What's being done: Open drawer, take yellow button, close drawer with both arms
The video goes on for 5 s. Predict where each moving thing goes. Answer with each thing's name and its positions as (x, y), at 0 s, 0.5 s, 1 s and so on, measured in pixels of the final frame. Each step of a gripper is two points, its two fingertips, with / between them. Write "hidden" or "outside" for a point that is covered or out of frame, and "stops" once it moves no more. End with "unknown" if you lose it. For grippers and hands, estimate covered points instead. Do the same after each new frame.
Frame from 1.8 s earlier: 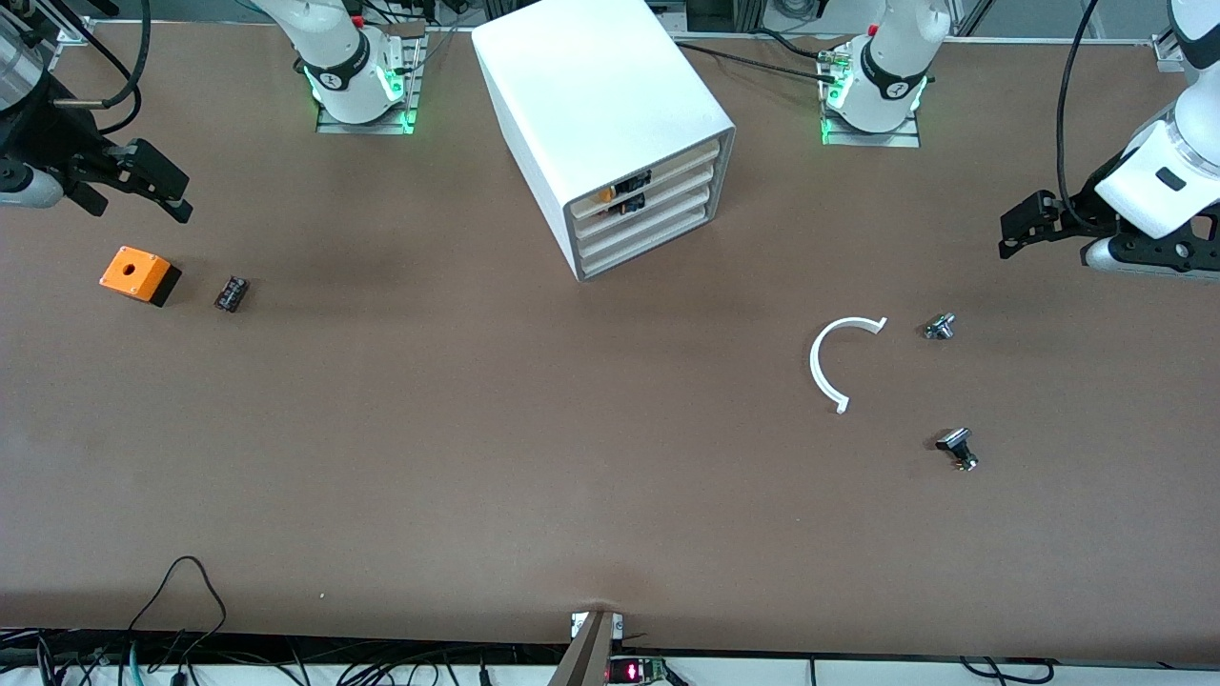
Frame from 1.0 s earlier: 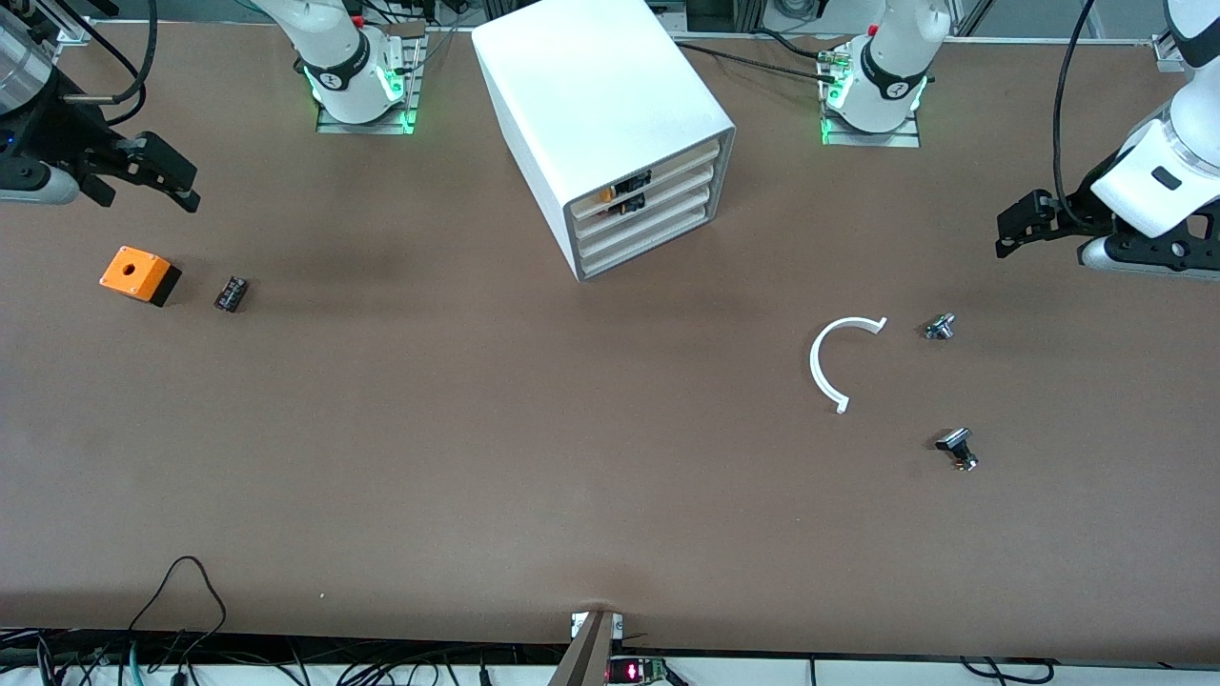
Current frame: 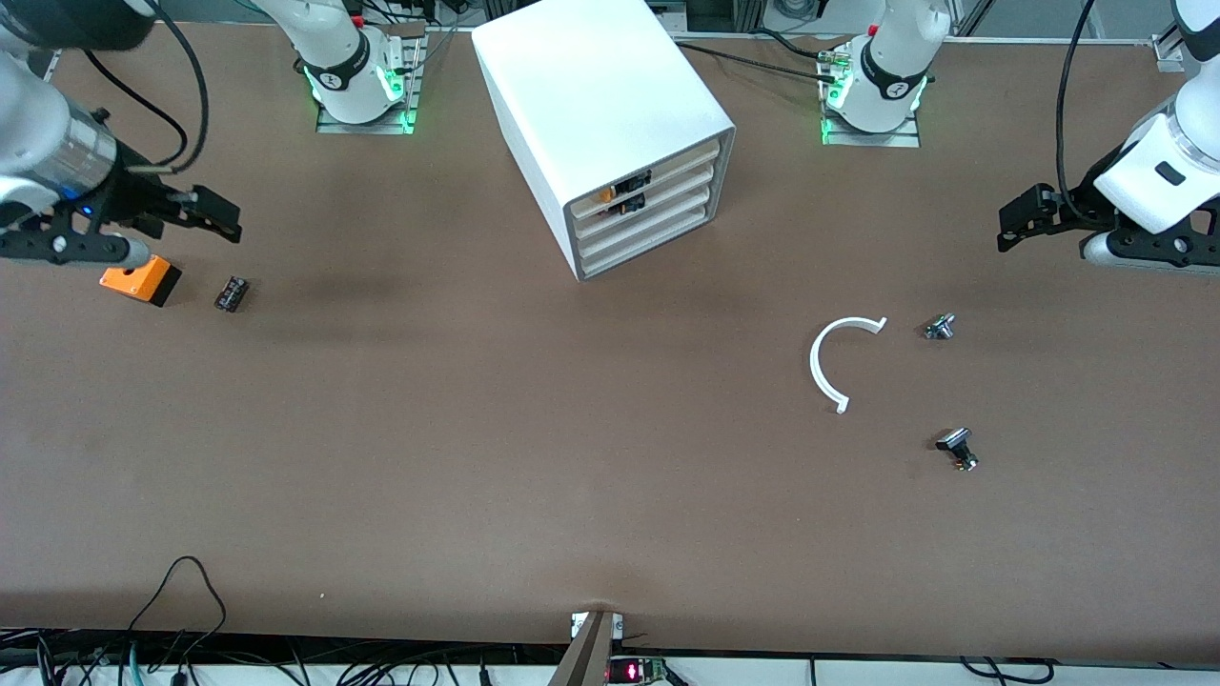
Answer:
white top drawer: (616, 114) (616, 114) (616, 114) (616, 114) (616, 114) (616, 114) (616, 114) (616, 114) (616, 114) (619, 120) (640, 156)
yellow button with black body: (625, 187) (625, 187) (625, 187) (625, 187) (625, 187) (625, 187) (625, 187) (625, 187) (625, 187) (629, 189) (654, 221)
robot's left gripper: (1001, 246)/(1077, 253) (976, 212)/(1045, 221) (923, 169)/(977, 197) (842, 194)/(869, 229) (789, 201)/(799, 236) (734, 201)/(744, 234) (687, 186)/(690, 206) (674, 175)/(673, 192) (667, 164)/(666, 178) (665, 166)/(664, 171) (698, 207)/(698, 213)
robot's right gripper: (161, 230)/(233, 235) (202, 280)/(268, 285) (243, 300)/(307, 310) (273, 315)/(334, 328) (296, 335)/(355, 350) (305, 334)/(365, 349) (301, 335)/(361, 351) (306, 334)/(365, 350) (345, 322)/(403, 344) (379, 317)/(433, 349) (428, 314)/(477, 352)

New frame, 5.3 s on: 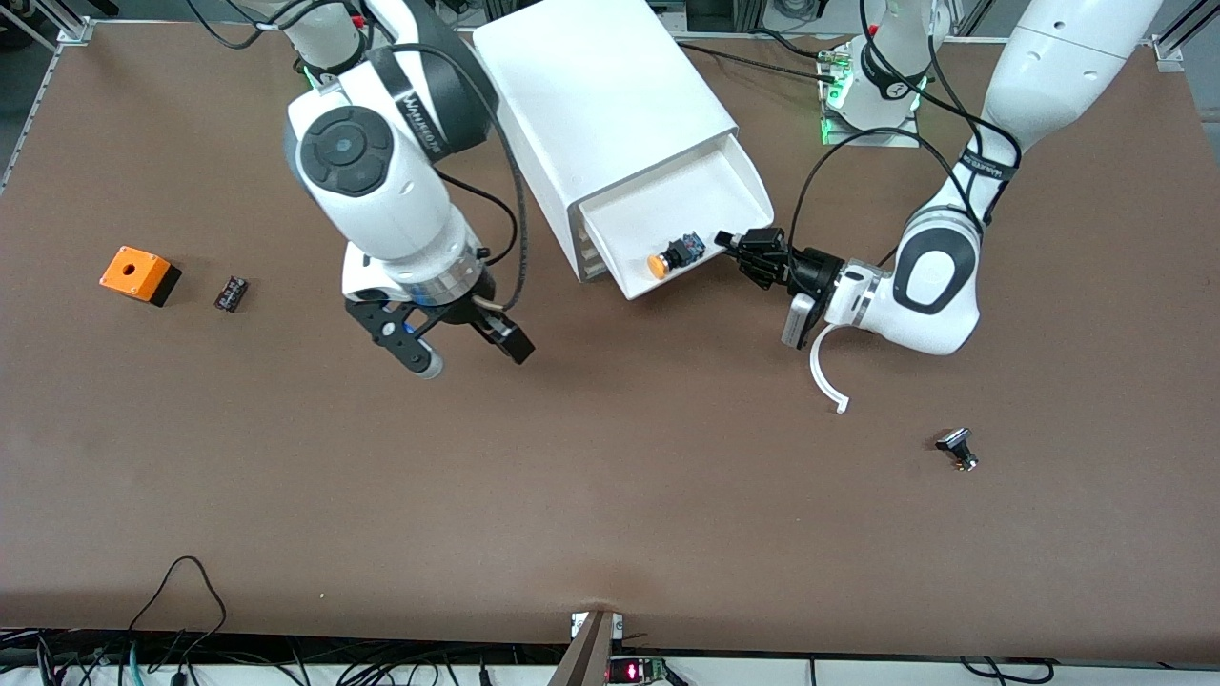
yellow button with black body: (677, 255) (679, 263) (679, 263) (679, 263) (679, 263) (680, 261) (639, 274) (531, 311) (421, 349) (306, 391) (293, 391)
robot's left gripper: (716, 238)/(716, 243) (726, 248)/(727, 265) (763, 256)/(779, 286) (806, 260)/(847, 284) (836, 268)/(900, 290) (868, 284)/(938, 303) (837, 300)/(905, 301) (783, 339)/(840, 325) (721, 340)/(767, 320) (691, 309)/(737, 289) (662, 282)/(710, 263)
robot's right gripper: (472, 316)/(518, 356) (566, 285)/(610, 326) (626, 252)/(667, 294) (661, 239)/(700, 279) (672, 237)/(708, 275) (682, 249)/(699, 266) (684, 239)/(700, 258) (602, 262)/(624, 278) (409, 328)/(436, 336) (297, 370)/(323, 373) (278, 378)/(301, 378)

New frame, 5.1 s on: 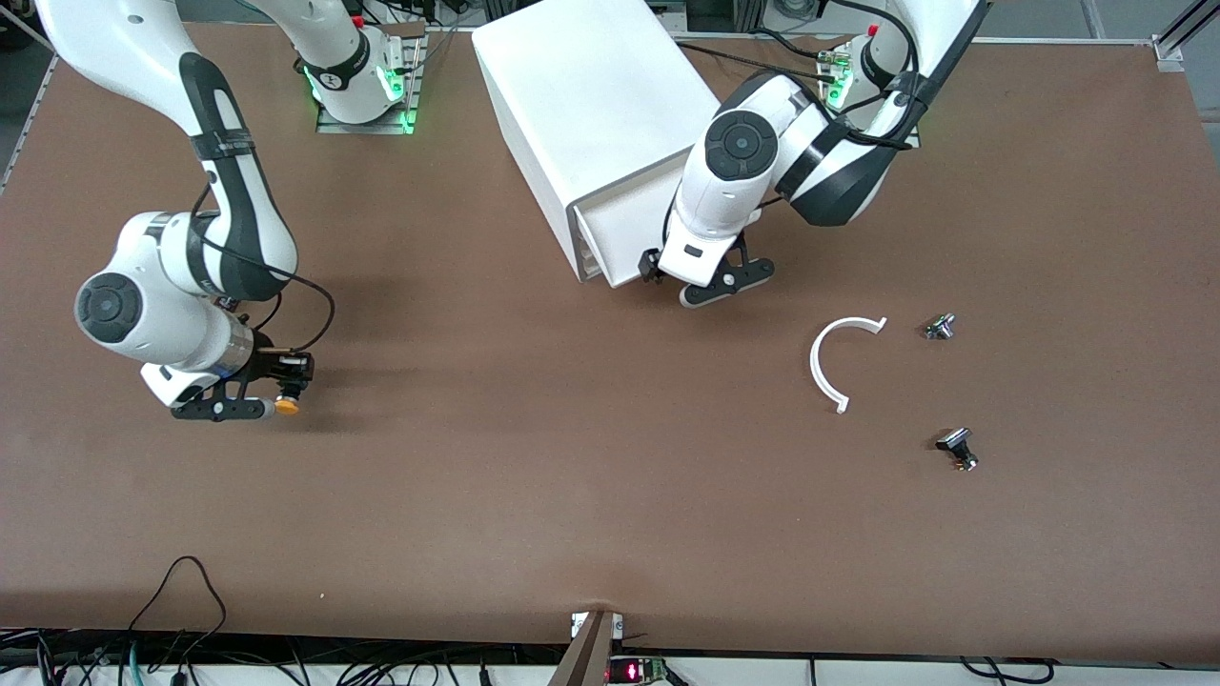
white top drawer: (650, 179) (636, 156) (626, 136) (619, 122) stops
robot's left gripper: (659, 279)/(707, 260) (640, 255)/(688, 236) (632, 234)/(681, 215) (623, 220)/(672, 201) (623, 219)/(672, 200) (618, 212)/(668, 195) (618, 212)/(667, 194) (651, 229)/(707, 211) (744, 262)/(811, 250) (843, 272)/(919, 269) (994, 255)/(1074, 258)
robot's right gripper: (282, 375)/(305, 375) (291, 362)/(313, 363) (291, 362)/(314, 364) (245, 372)/(300, 374) (201, 343)/(264, 344) (190, 289)/(259, 293) (126, 236)/(202, 241) (103, 198)/(181, 206) (109, 198)/(186, 206) (110, 207)/(187, 215) (109, 213)/(185, 221)

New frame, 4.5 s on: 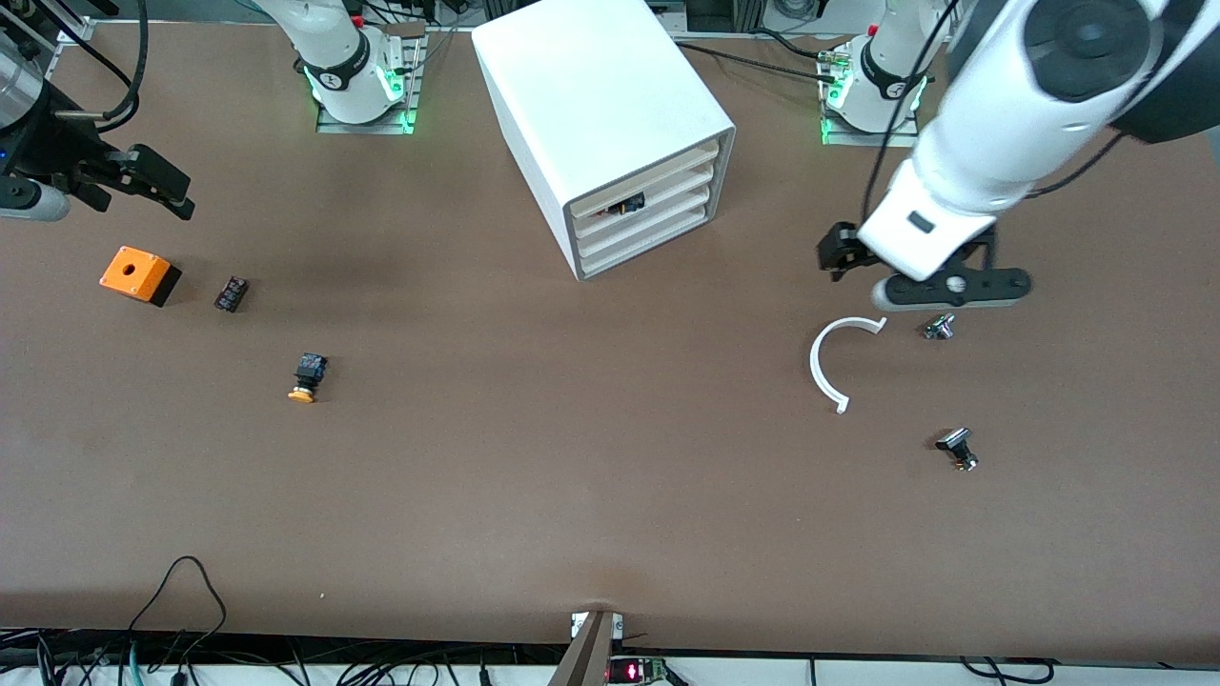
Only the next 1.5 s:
robot's left gripper: (833, 274)/(908, 269) (984, 254)/(1064, 258) (997, 237)/(1076, 247) (1006, 251)/(1085, 261)

